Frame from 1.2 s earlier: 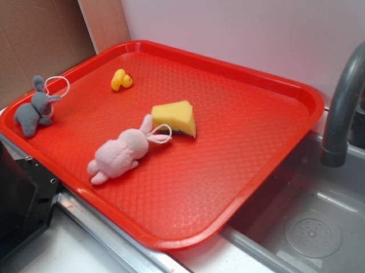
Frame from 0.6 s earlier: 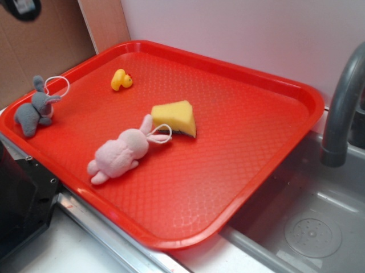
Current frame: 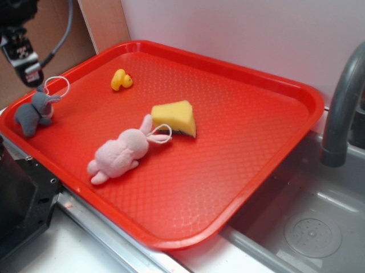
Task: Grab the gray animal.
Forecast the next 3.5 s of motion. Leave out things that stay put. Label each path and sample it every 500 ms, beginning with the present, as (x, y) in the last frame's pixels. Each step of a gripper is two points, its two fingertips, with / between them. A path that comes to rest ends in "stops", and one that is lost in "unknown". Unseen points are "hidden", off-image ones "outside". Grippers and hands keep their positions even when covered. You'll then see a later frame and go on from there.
gray plush rabbit: (35, 110) (35, 103) (35, 65) (34, 27) (49, 4) (88, 3) (82, 7) (70, 13)
robot's right gripper: (26, 61)/(41, 78) (39, 102)/(47, 119) (57, 111)/(65, 123) (68, 55)/(79, 65) outside outside (91, 11)/(121, 16) (87, 27)/(117, 33)

